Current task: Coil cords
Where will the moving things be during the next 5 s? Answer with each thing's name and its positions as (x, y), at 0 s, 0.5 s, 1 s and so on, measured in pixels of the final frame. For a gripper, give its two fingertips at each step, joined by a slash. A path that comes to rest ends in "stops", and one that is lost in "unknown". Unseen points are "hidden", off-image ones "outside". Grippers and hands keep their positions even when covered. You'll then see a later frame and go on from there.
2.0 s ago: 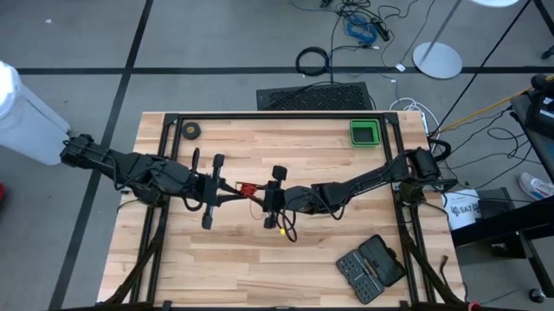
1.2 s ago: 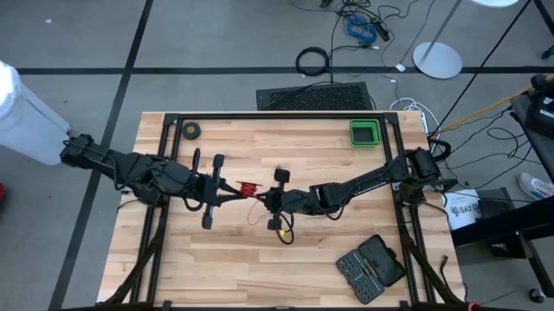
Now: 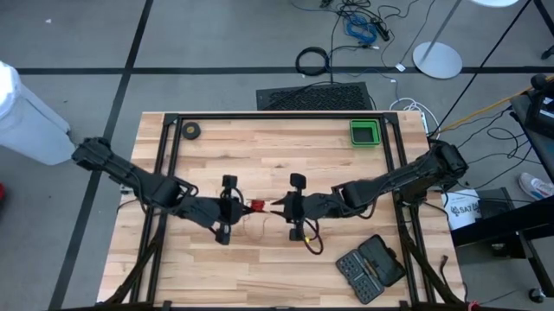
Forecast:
spool of red wire: (258, 206) (256, 210) (255, 213) (256, 215) (257, 215) (259, 213) (259, 216) (259, 221) stops
robot's left gripper: (254, 209)/(254, 209) (252, 213)/(252, 213) (251, 214)/(251, 214) (254, 218)/(254, 218) (255, 217)/(254, 224) (244, 232)/(241, 242) (244, 208)/(245, 218) (251, 204)/(252, 214) (252, 204)/(253, 215) (249, 211)/(249, 221) (249, 213)/(248, 223)
robot's right gripper: (272, 210)/(272, 205) (270, 205)/(271, 198) (267, 211)/(268, 203) (263, 212)/(263, 210) (264, 207)/(264, 207) (267, 205)/(267, 205) (267, 210)/(267, 210) (266, 216)/(266, 216) stops

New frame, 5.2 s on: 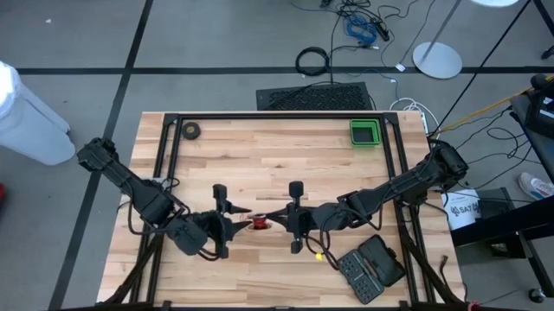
spool of red wire: (259, 222) (259, 222) (259, 220) (260, 216) (257, 218) (249, 221) (244, 222) stops
robot's left gripper: (252, 210)/(252, 221) (254, 205)/(254, 216) (255, 204)/(255, 214) (255, 209)/(255, 210) (252, 211)/(252, 211) (239, 218)/(239, 218) stops
robot's right gripper: (266, 216)/(266, 216) (266, 216)/(266, 216) (266, 216)/(266, 216) (266, 215)/(266, 215) (271, 209)/(272, 204) (265, 214)/(265, 207) (248, 228)/(247, 220) (242, 230)/(241, 222) (243, 229)/(242, 221) (243, 228)/(241, 216) (243, 230)/(241, 221)

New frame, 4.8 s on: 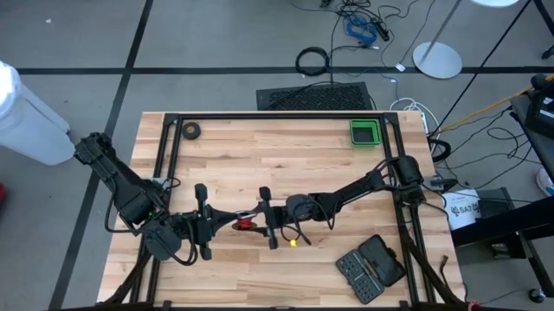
robot's right gripper: (242, 228)/(241, 217) (242, 228)/(241, 220) (241, 226)/(240, 218) (233, 226)/(233, 226) (238, 224)/(238, 224) (240, 224)/(240, 217) (244, 225)/(243, 216) (242, 220)/(242, 211) (238, 217)/(239, 208) (240, 215)/(240, 212) (243, 213)/(243, 212)

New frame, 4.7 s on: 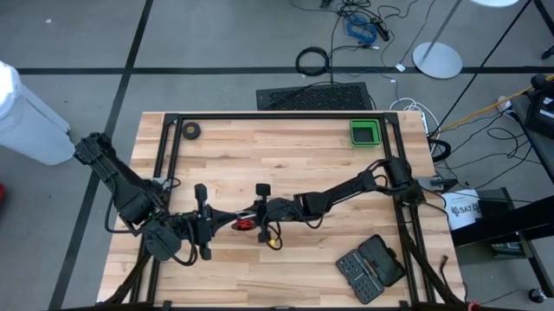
robot's right gripper: (242, 215)/(242, 211) (243, 216)/(243, 214) (243, 217)/(243, 210) (241, 217)/(241, 215) (244, 216)/(244, 216) (263, 215)/(263, 215) (273, 218)/(273, 218) (275, 226)/(275, 226) (272, 238)/(272, 238) (282, 223)/(282, 223) (283, 212)/(283, 212)

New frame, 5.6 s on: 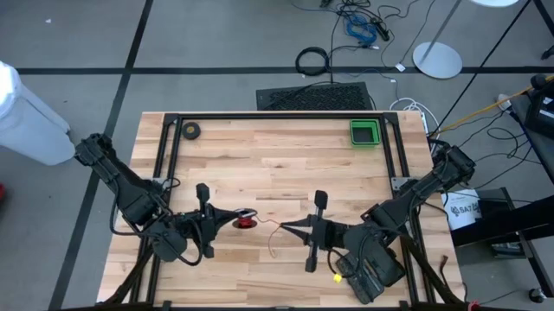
spool of red wire: (245, 219) (255, 209) (262, 204) (264, 207) (264, 210) (261, 217) (256, 224) (251, 231) (248, 231) (247, 228) (246, 227)
robot's left gripper: (238, 214)/(238, 214) (251, 203)/(251, 203) (254, 201)/(255, 202) (256, 201)/(257, 202) (255, 207)/(255, 208) (251, 212)/(251, 213) (246, 221)/(246, 221) (243, 231)/(243, 232) (242, 224)/(242, 225) stops
robot's right gripper: (281, 226)/(281, 226) (270, 234)/(270, 234) (258, 229)/(258, 229) (253, 223)/(253, 223) (253, 215)/(253, 215) (255, 212)/(255, 212) (258, 211)/(258, 211) (265, 220)/(265, 220) (266, 232)/(266, 232) (271, 227)/(271, 226) (260, 237)/(259, 231)

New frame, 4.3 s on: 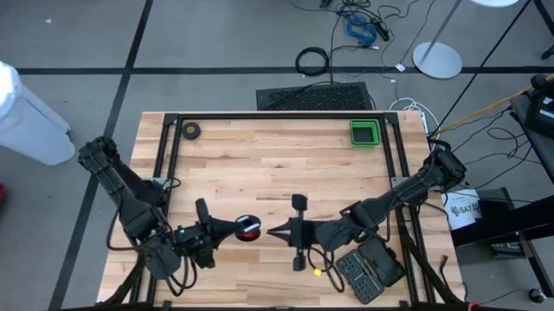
robot's right gripper: (267, 232)/(267, 232) (260, 236)/(259, 232) (252, 238)/(251, 230) (247, 233)/(246, 224) (246, 237)/(245, 228) (244, 240)/(243, 233) (244, 240)/(243, 235) stops

